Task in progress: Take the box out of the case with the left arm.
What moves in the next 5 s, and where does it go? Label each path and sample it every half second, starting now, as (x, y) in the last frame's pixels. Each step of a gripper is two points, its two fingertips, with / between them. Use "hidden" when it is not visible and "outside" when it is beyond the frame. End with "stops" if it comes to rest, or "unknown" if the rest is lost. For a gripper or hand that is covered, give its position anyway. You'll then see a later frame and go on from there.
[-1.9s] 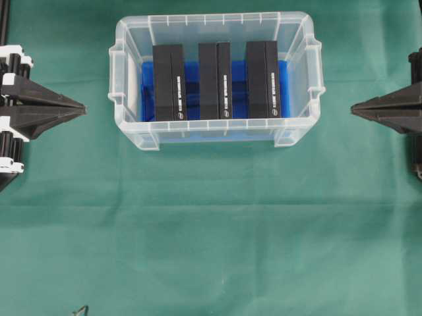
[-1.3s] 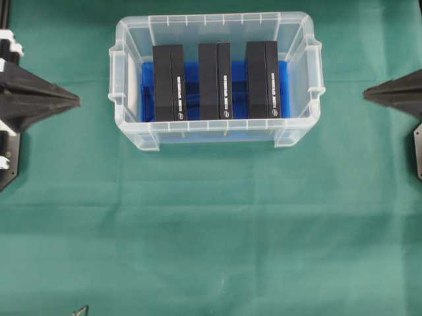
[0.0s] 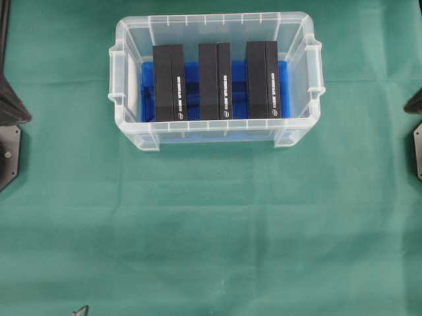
robot's left gripper: (26, 115)/(26, 120) (15, 117)/(16, 122) (14, 115)/(18, 117) (6, 113)/(11, 114) (2, 92)/(7, 92) (14, 56)/(18, 56) (7, 59)/(14, 59) outside/(42, 62) outside/(41, 61) outside/(49, 61) (57, 52)/(108, 54)
robot's right gripper: (417, 112)/(417, 110) outside outside outside outside outside outside stops

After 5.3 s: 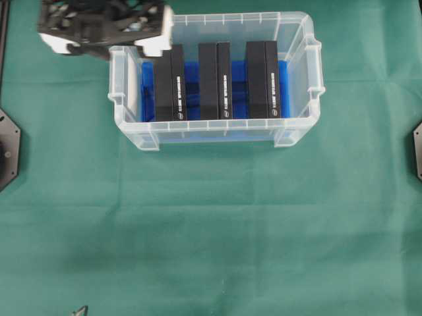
robot's left gripper: (103, 53)/(154, 55) (171, 51)/(221, 55) (199, 55)/(249, 60) (201, 57)/(250, 63) (200, 57)/(249, 63) (202, 65)/(249, 71) (204, 68)/(250, 74) (199, 69)/(244, 75) (197, 70)/(239, 74) (196, 75)/(238, 79) (197, 76)/(237, 80)

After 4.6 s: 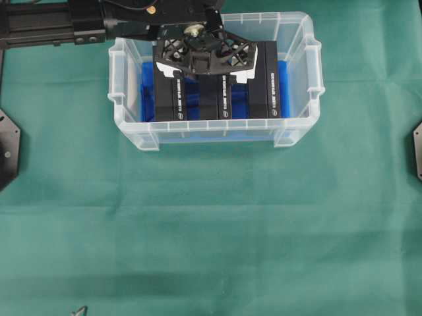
black RealSense box: (215, 83) (213, 83) (208, 82) (214, 69) (215, 45) (214, 41) (214, 44) (214, 46) (217, 59) (220, 116) (216, 205)
robot's left gripper: (197, 75)/(238, 79) (201, 76)/(234, 79) (197, 79)/(230, 82) (200, 59)/(238, 61) (197, 17)/(241, 15) (192, 15)/(237, 13) (192, 17)/(236, 16) (193, 21)/(238, 20) (193, 22)/(238, 21) (200, 88)/(246, 90) (193, 179)/(240, 182)

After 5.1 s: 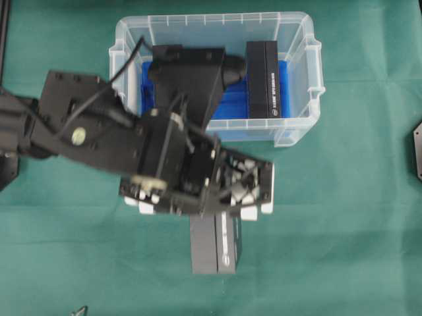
black RealSense box: (216, 217) (218, 218) (222, 221) (208, 220) (206, 219) (211, 215) (212, 213) stops
robot's left gripper: (191, 189)/(238, 192) (191, 203)/(239, 206) (205, 211)/(247, 213) (192, 214)/(228, 217) (189, 211)/(224, 214) (190, 211)/(230, 214) (188, 210)/(234, 214) (211, 208)/(258, 210) (201, 201)/(249, 204) (130, 198)/(178, 198) (43, 185)/(88, 186)

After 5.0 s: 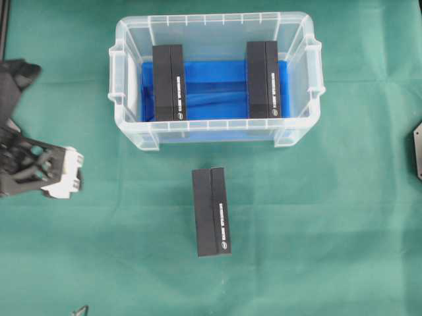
robot's left gripper: (42, 185)/(87, 185) (34, 164)/(77, 166) (41, 96)/(83, 96) (42, 78)/(85, 79) (78, 71)/(123, 73) (142, 64)/(189, 68) (147, 65)/(195, 70) (146, 65)/(194, 70) (146, 65)/(194, 70) (143, 67)/(191, 72) (146, 75)/(191, 80)

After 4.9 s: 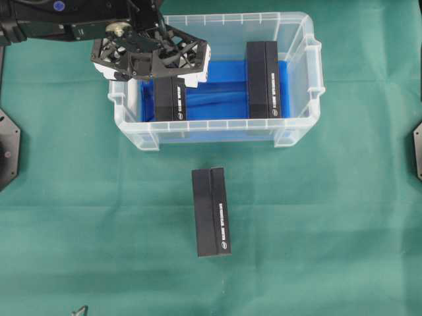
black RealSense box: (169, 84) (169, 84) (169, 84) (170, 84) (170, 85) (171, 85) (170, 86) (161, 75) (156, 68) stops
robot's left gripper: (147, 74)/(192, 79) (151, 79)/(195, 83) (146, 85)/(189, 87) (152, 86)/(194, 87) (154, 86)/(195, 86) (159, 87)/(192, 87) (156, 90)/(189, 90) (146, 66)/(185, 64) (131, 46)/(175, 43) stops

